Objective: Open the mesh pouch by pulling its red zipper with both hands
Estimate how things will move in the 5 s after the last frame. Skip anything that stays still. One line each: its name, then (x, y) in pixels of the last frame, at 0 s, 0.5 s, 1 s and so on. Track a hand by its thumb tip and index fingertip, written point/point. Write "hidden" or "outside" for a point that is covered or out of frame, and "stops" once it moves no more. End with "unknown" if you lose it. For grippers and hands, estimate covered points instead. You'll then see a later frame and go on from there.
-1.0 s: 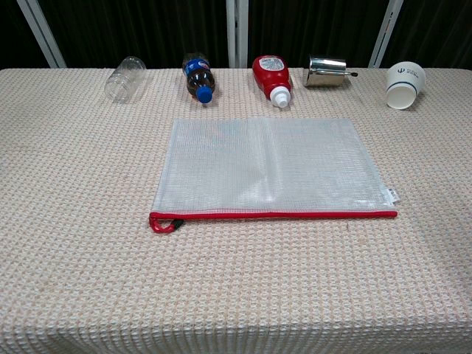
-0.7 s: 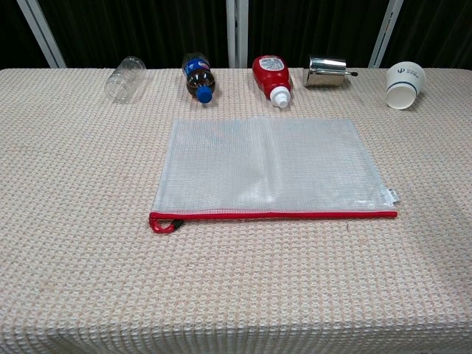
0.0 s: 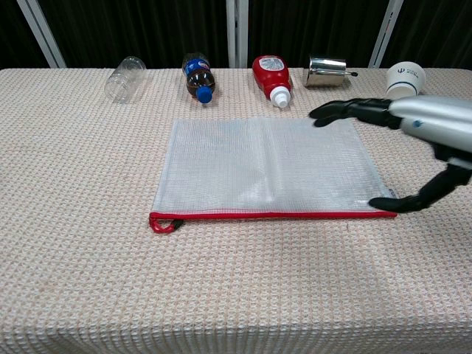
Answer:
left robot hand: outside outside outside outside outside outside outside outside outside (91, 163)/(113, 130) (119, 162)/(141, 127)
right robot hand: (370, 202)/(314, 124) (244, 222)/(187, 162) (180, 219)/(127, 169) (118, 233)/(59, 183) (120, 238)/(80, 214) (126, 233)/(102, 222) (121, 230)/(110, 227) (115, 225)/(108, 224) (109, 194)/(103, 196) (104, 142)/(98, 143) (105, 121)/(99, 121)

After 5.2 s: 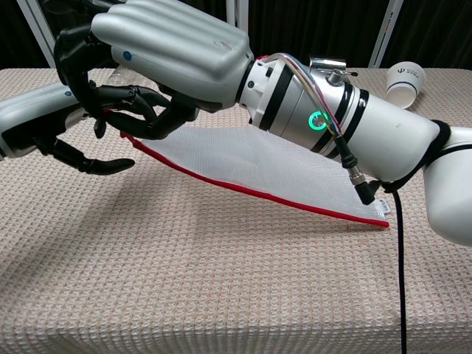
mesh pouch with red zipper: (263, 161) (263, 161) (261, 165) (253, 159) (238, 148) (220, 142) (201, 137) (178, 128) (171, 128) (199, 137) (212, 150)
left robot hand: (133, 162)/(156, 126) (148, 172)/(163, 144) (156, 168)/(152, 153) (148, 156)/(139, 147) (134, 140)/(124, 129) (110, 118)/(106, 108) (84, 99)/(85, 90) (63, 97)/(63, 92) (59, 120)/(58, 111) (54, 143)/(53, 125) (5, 161)/(24, 118)
right robot hand: (106, 116)/(100, 116) (109, 105)/(103, 107) (109, 106)/(103, 107) (125, 121)/(118, 122) (158, 132)/(151, 132) (195, 139)/(188, 138) (235, 145)/(228, 145) (291, 154)/(283, 153) (350, 156)/(344, 154) (383, 152)/(372, 135) (457, 115)/(427, 35)

